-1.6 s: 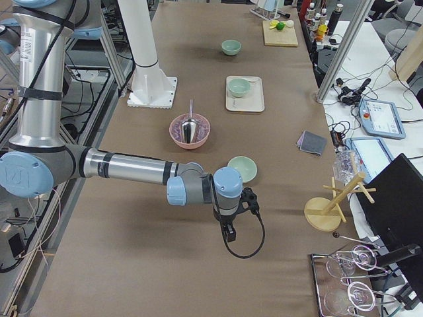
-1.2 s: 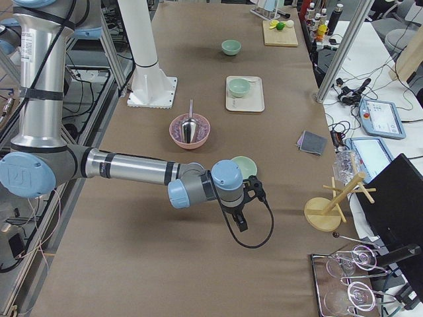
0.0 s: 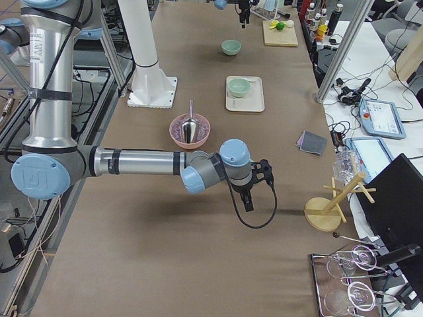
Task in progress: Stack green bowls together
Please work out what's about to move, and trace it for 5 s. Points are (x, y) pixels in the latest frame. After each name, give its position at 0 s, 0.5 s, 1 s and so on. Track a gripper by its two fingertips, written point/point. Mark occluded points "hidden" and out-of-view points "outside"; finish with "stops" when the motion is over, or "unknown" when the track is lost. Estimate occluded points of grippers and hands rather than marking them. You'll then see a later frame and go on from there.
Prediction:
green bowl: (231, 48) (231, 48) (231, 48) (231, 48) (232, 49) (234, 52) (237, 64) (240, 77) (239, 81) (238, 85) (238, 84)
robot's left gripper: (247, 25)/(243, 30) (243, 36)/(239, 41) (238, 43)/(235, 46) (235, 45)/(234, 46) (234, 45)/(234, 45) (237, 48)/(236, 48) (238, 60)/(237, 61) (242, 73)/(242, 73) (241, 77)/(241, 78) stops

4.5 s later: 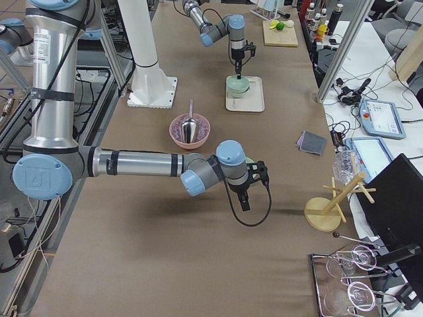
robot's left gripper: (239, 79)/(239, 80) (239, 79)/(239, 80) (240, 79)/(240, 79) (241, 78)/(241, 78) (241, 78)/(241, 79) (242, 78)/(242, 79) (241, 79)/(241, 79) (241, 79)/(241, 79) (242, 78)/(241, 80) (246, 64)/(244, 71) (253, 35)/(249, 41)
robot's right gripper: (242, 188)/(247, 208) (242, 188)/(247, 208) (242, 188)/(247, 207) (242, 188)/(247, 207) (242, 188)/(247, 208) (242, 188)/(247, 208) (242, 188)/(247, 208) (242, 188)/(247, 208) (242, 188)/(247, 208) (242, 187)/(247, 206) (247, 177)/(251, 196)

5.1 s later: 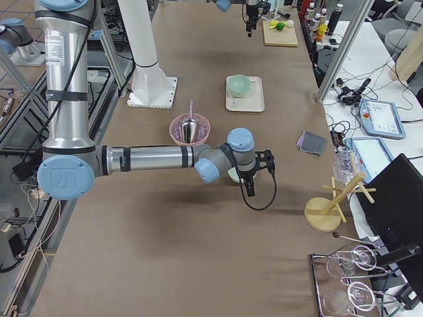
green bowl: (242, 170) (242, 170) (242, 170) (242, 170) (242, 170) (245, 164) (247, 145) (247, 117) (247, 88) (245, 78) (242, 80)
robot's left gripper: (254, 31)/(249, 38) (252, 17)/(247, 23) (252, 15)/(247, 22) (252, 15)/(247, 21) (251, 15)/(247, 21) (251, 15)/(247, 22) (251, 14)/(247, 20) outside/(248, 5) outside stops
robot's right gripper: (247, 176)/(251, 194) (247, 171)/(248, 187) (244, 176)/(245, 187) (242, 178)/(242, 186) (241, 180)/(242, 187) (243, 178)/(243, 179) (256, 156)/(256, 156) (258, 116)/(257, 117) (247, 90)/(246, 90) (240, 86)/(239, 87) (237, 88)/(237, 88)

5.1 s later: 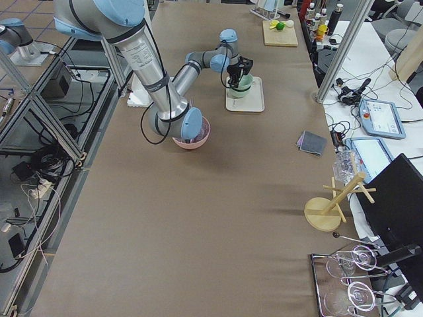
robot's right gripper: (237, 88)/(237, 89) (235, 90)/(235, 90) (235, 90)/(235, 91) (236, 90)/(234, 92) (240, 83)/(236, 94) (252, 95)/(249, 107) (260, 124)/(261, 137) (251, 170)/(256, 187) (222, 210)/(226, 231) (206, 224)/(207, 247) (207, 223)/(208, 246)

